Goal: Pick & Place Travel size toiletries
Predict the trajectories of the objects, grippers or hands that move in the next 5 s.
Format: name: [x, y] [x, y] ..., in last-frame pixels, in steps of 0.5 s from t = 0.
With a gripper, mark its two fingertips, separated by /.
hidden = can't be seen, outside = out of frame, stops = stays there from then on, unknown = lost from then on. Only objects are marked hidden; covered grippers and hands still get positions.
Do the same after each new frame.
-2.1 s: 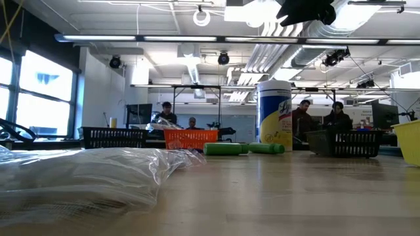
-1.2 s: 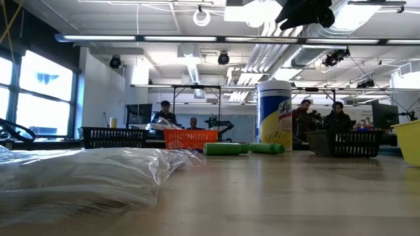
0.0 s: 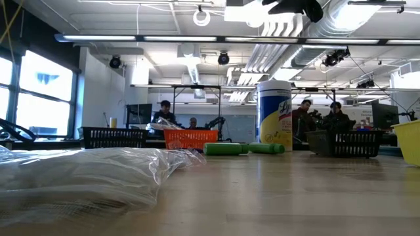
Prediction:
plastic-wrapped toothbrush: hidden hidden hidden hidden hidden hidden hidden [113, 156] [122, 144] [139, 121] [155, 113]
robot's left gripper: outside [98, 22]/[103, 5] [121, 50]/[123, 37] [132, 82]/[135, 74] [122, 120]/[124, 117] [118, 143]/[121, 143] [114, 161]/[118, 163] [117, 162]/[119, 162] [131, 139]/[133, 139] [150, 121]/[151, 121] [191, 87]/[192, 87]
robot's right gripper: [263, 5]/[268, 13] outside/[260, 6] outside/[255, 8] outside/[257, 5] outside/[257, 5] outside/[257, 5] outside/[257, 5] outside/[257, 5] outside/[257, 5] outside/[258, 4] outside

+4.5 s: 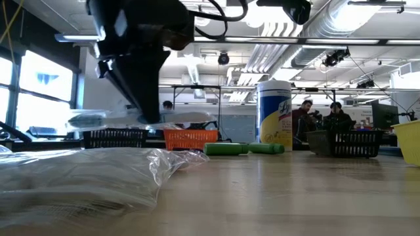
plastic-wrapped toothbrush: [140, 119] [156, 112] [171, 105] [186, 98] [187, 111] [188, 120] [187, 121] stops
robot's left gripper: [152, 120]/[153, 120] [192, 86]/[194, 85] [201, 83]/[202, 83] [189, 97]/[190, 97] [199, 114]/[200, 114] [190, 118]/[191, 118] [188, 116]/[195, 118] [193, 106]/[199, 106] [215, 92]/[215, 91] [253, 70]/[253, 70] [254, 73]/[255, 72]
robot's right gripper: outside/[258, 3] outside outside outside outside outside outside outside outside outside outside

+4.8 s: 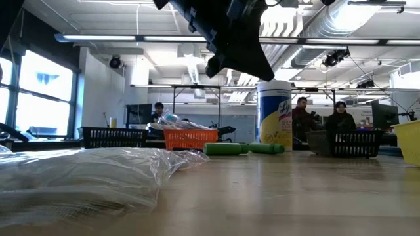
robot's left gripper: [266, 78]/[266, 78] [216, 56]/[217, 56] [162, 34]/[162, 34] [148, 14]/[147, 14] [124, 41]/[124, 40] [107, 62]/[107, 61] [106, 68]/[104, 63] [103, 87]/[94, 61] [102, 88]/[94, 61] [90, 112]/[84, 93] [78, 148]/[71, 142]
robot's right gripper: outside outside outside outside/[277, 4] stops

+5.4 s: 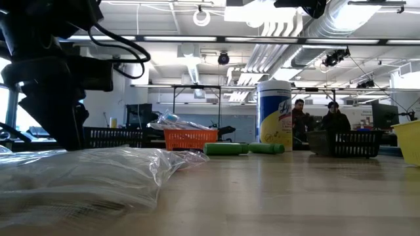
plastic-wrapped black hairbrush: [80, 156] [80, 156] [80, 156] [80, 154] [78, 143] [80, 128] [55, 51] [13, 31] hidden hidden hidden
robot's left gripper: [77, 161]/[71, 159] [79, 161]/[73, 158] [77, 162]/[70, 159] [76, 162]/[71, 160] [78, 153]/[77, 152] [89, 124]/[89, 124] [74, 60]/[74, 60] outside outside outside outside

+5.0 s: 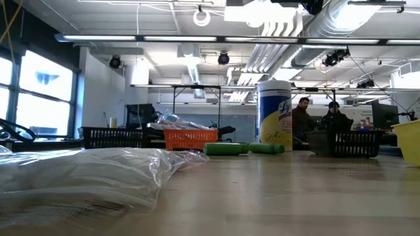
robot's left gripper: outside outside outside outside outside outside [78, 28]/[74, 13] [132, 47]/[134, 38] [163, 53]/[166, 46] [176, 73]/[179, 70] [185, 76]/[187, 72]
robot's right gripper: outside/[271, 0] outside outside outside outside outside outside outside [277, 2]/[277, 10] [276, 7]/[278, 14] [275, 7]/[278, 16]

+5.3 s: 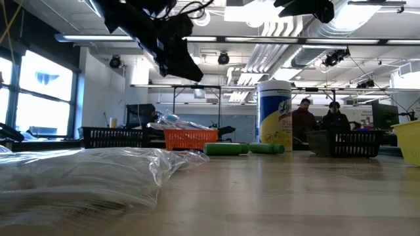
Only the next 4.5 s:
robot's left gripper: [199, 79]/[201, 76] [212, 94]/[218, 87] [211, 130]/[219, 128] [210, 140]/[219, 140] [214, 145]/[222, 145] [213, 150]/[221, 151] [213, 152]/[220, 153] [213, 154]/[220, 153] [212, 158]/[221, 153] [215, 155]/[224, 151]

